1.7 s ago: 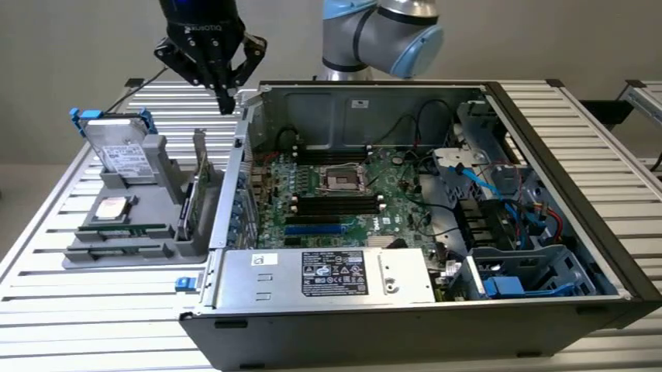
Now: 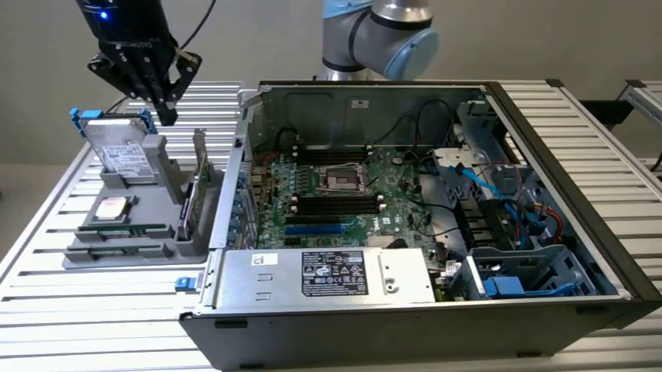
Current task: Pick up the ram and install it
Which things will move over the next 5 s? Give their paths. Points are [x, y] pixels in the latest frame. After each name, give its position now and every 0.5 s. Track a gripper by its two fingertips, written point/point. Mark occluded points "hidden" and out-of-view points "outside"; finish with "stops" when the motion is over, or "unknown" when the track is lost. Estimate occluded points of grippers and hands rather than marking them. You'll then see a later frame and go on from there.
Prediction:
gripper: [171, 120]/[170, 120] [156, 125]/[156, 125] [144, 132]/[144, 132] [135, 139]/[135, 139] [127, 146]/[127, 146] [118, 153]/[118, 153] [110, 160]/[110, 160] [103, 167]/[103, 167] [99, 173]/[99, 173] stops

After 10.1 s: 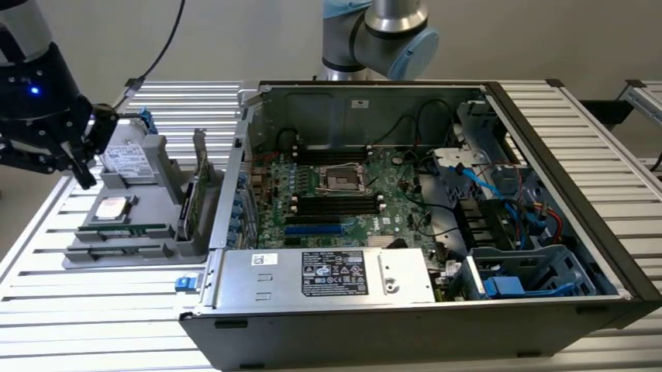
gripper: [87, 182]/[86, 182] [86, 183]/[86, 183] [87, 185]/[86, 185] [89, 187]/[89, 187] [92, 188]/[92, 188] [94, 190]/[94, 190] [95, 192]/[95, 192] [97, 192]/[97, 192] [100, 189]/[99, 189] [103, 183]/[102, 183] [102, 182]/[102, 183]

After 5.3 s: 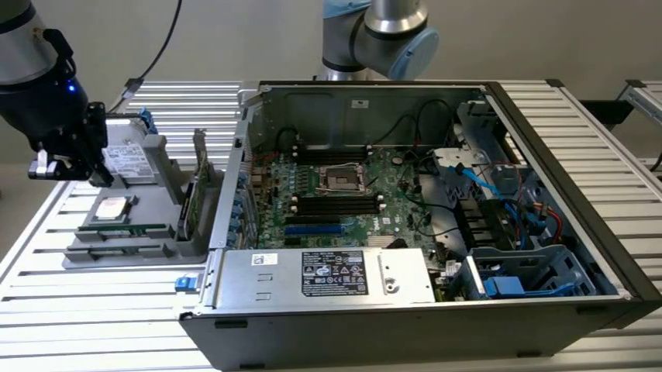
gripper: [102, 183]/[102, 183] [103, 182]/[103, 182] [103, 182]/[102, 183] [106, 175]/[98, 190] [107, 176]/[97, 196] [107, 181]/[97, 200] [108, 185]/[98, 204] [109, 190]/[99, 208] [108, 194]/[98, 212] [107, 200]/[97, 219] [108, 206]/[98, 225]

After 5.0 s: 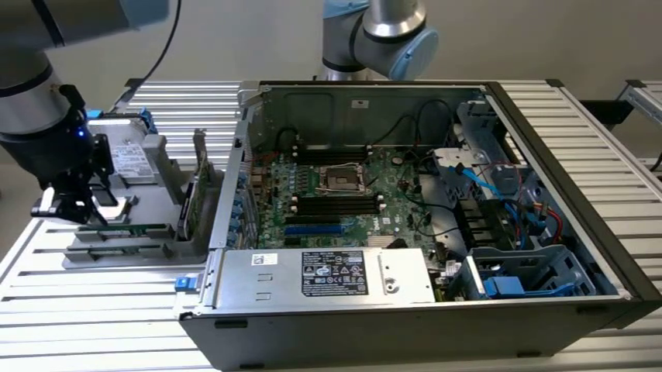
gripper: [108, 206]/[98, 225] [110, 210]/[101, 230] [113, 215]/[104, 234] [115, 218]/[107, 238] [116, 221]/[108, 240] [115, 227]/[107, 246] [115, 233]/[108, 253] [117, 237]/[111, 257] [120, 241]/[114, 260] stops

